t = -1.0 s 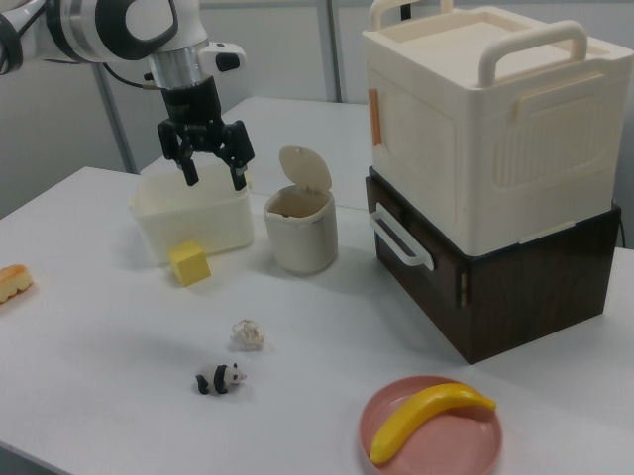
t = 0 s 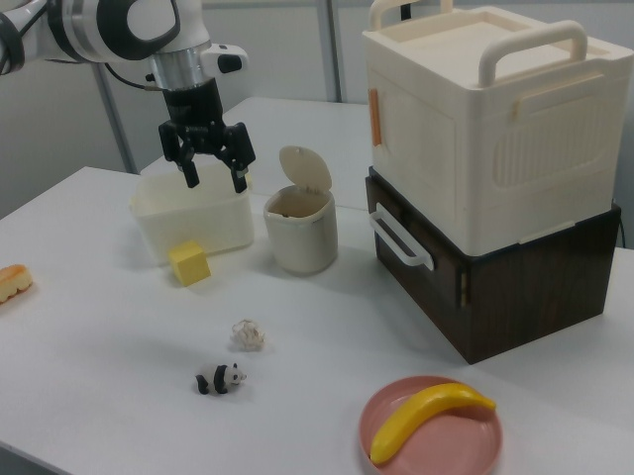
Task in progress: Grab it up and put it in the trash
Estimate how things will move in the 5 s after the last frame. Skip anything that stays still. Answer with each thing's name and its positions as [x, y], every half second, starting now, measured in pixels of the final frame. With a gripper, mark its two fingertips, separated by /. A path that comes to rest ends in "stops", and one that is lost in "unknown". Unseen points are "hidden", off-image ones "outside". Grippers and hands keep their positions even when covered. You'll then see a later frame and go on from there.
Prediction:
crumpled paper ball: [248, 335] [248, 335] [247, 336] [244, 336] [232, 345] [225, 350] [226, 349] [228, 342] [237, 309] [248, 271] [263, 215]
gripper: [241, 191]/[198, 187] [224, 207]/[180, 202] [229, 259]/[186, 254] [246, 317]/[206, 310] [255, 338]/[223, 333] [250, 336]/[236, 334] [254, 338]/[214, 331] [244, 356]/[218, 352] [242, 339]/[234, 338] [258, 274]/[252, 274] [275, 207]/[269, 207]

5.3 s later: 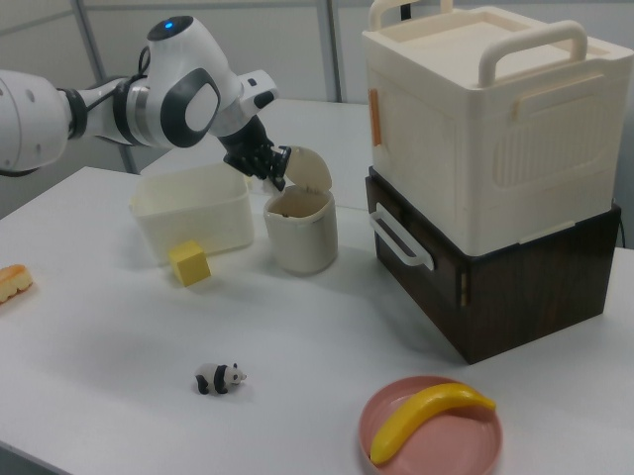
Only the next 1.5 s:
crumpled paper ball: [272, 182] [291, 198] hidden hidden
gripper: [283, 187]/[277, 187] [300, 185]/[288, 185] [310, 185]/[275, 181] [272, 204]/[233, 200]

